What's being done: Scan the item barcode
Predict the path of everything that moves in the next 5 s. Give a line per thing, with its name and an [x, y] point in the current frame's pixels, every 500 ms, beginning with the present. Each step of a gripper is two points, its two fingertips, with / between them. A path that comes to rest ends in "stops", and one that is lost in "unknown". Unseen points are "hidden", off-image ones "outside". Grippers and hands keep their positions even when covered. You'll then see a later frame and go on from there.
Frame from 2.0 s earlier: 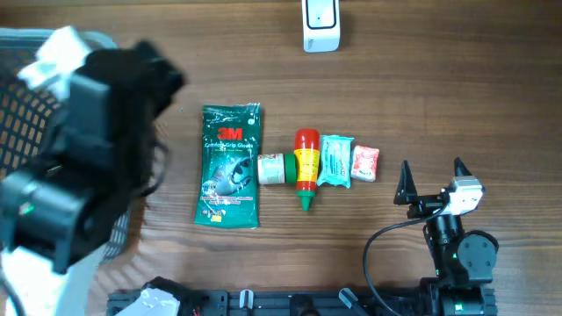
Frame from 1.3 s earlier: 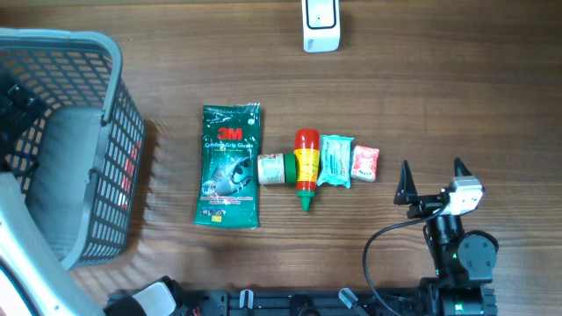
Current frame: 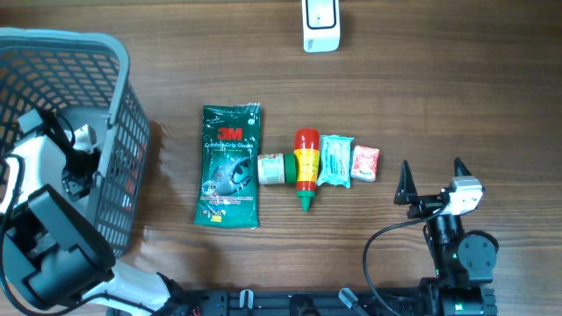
red stick sachet: [133, 174] [114, 185] [96, 199] [95, 200] [78, 181] [113, 147] [266, 125] [391, 118] [402, 167] stops
robot's left gripper: [98, 186]/[133, 167] [59, 207]/[101, 186] [49, 197]/[89, 169] [87, 208]/[122, 184] [103, 201]/[103, 200] [6, 105]/[6, 105] [250, 69]/[250, 69] [406, 137]/[407, 137] [395, 161]/[414, 164] [336, 67]/[371, 73] outside/[210, 4]

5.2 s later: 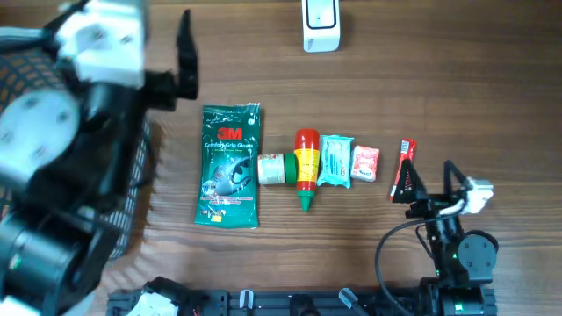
small pink and white packet: [364, 163] [364, 163] [364, 163] [364, 163] [364, 160] [369, 164] [371, 166] [371, 168] [364, 176] [345, 177] [328, 162]
robot's left gripper: [96, 2]/[184, 19] outside/[73, 189] [4, 209]/[101, 215] [40, 224]/[122, 228] [56, 214]/[126, 211] [64, 213]/[131, 208] [90, 219]/[148, 210] [94, 220]/[151, 211] [99, 223]/[155, 213] [106, 229]/[160, 218] [107, 230]/[160, 219]
robot's right gripper: [406, 161]/[445, 162] [391, 167]/[402, 170] [377, 172]/[391, 177] [377, 142]/[389, 150] [362, 167]/[366, 168] [376, 152]/[383, 155] [358, 143]/[383, 150] [360, 167]/[379, 169] [365, 169]/[367, 169] [344, 182]/[345, 183] [324, 144]/[324, 146]

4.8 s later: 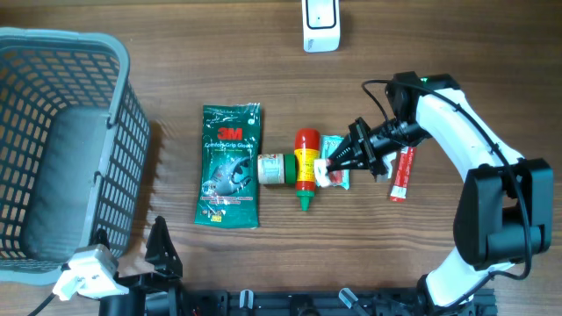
small pink and white packet: [328, 173] [336, 157] [336, 134] [337, 65] [331, 39] [324, 20] [336, 11] [354, 11] hidden hidden hidden
robot's left gripper: [106, 229]/[160, 218] [107, 230]/[160, 219] [107, 230]/[160, 219] [115, 239]/[167, 227] stops
robot's right gripper: [327, 164]/[328, 166] [340, 147]/[340, 148] [340, 131]/[340, 132] [339, 70]/[339, 71] [329, 29]/[329, 31] [320, 10]/[320, 11] [317, 13]/[317, 14] [482, 26]/[482, 28] outside outside [441, 101]/[475, 134]

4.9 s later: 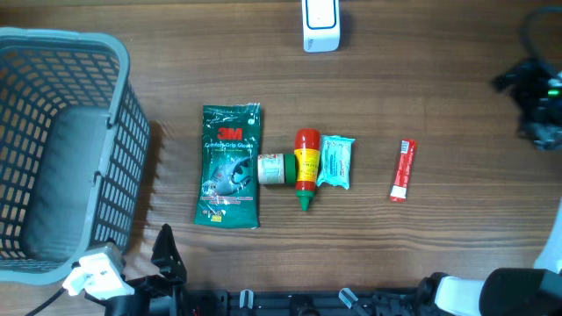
red stick sachet: [403, 170] [403, 170] [403, 170] [397, 159] [368, 195] [368, 197] [369, 197] [360, 197] [328, 188] [298, 165] [291, 139]
robot's right gripper: [488, 83]/[517, 121] [403, 167]/[426, 187] [402, 176]/[412, 185] [397, 173]/[397, 173] [398, 150]/[399, 150] [352, 186]/[371, 192] [360, 194]/[382, 198] [369, 196]/[374, 197] [304, 182]/[305, 182] [295, 165]/[295, 166] [289, 140]/[289, 140]

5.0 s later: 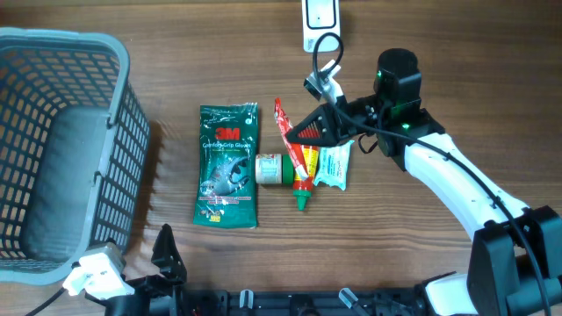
red stick sachet: [291, 139] [327, 147] [352, 153] [361, 160] hidden hidden hidden [385, 151] stops
robot's right gripper: [289, 140]/[289, 140] [313, 156]/[313, 155] [342, 160]/[351, 157] [351, 165]/[373, 158] [355, 162]/[379, 154] [368, 160]/[380, 156] [377, 173]/[384, 170] [386, 161]/[411, 155] [380, 169]/[393, 167] [368, 156]/[377, 156] [357, 135]/[367, 135]

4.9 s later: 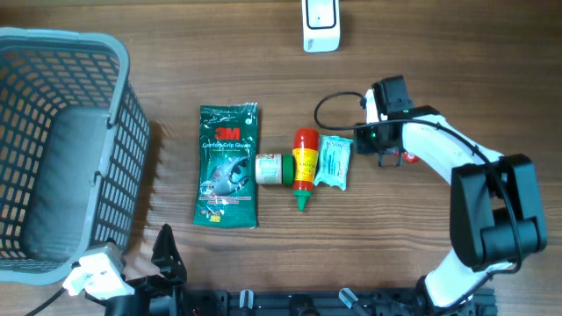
red stick sachet: [386, 152] [395, 138] [395, 138] [391, 143] [384, 152] [338, 147] [324, 126] [311, 134] [317, 125] [324, 115] [328, 98]
robot's right gripper: [357, 143]/[366, 143] [374, 105]/[402, 106] [387, 151]/[416, 147] [389, 155]/[408, 153] [399, 160]/[400, 160] [342, 164]/[342, 164] [322, 146]/[322, 146] [302, 146]/[302, 146] [295, 123]/[295, 122] [310, 111]/[310, 111] [332, 121]/[332, 121]

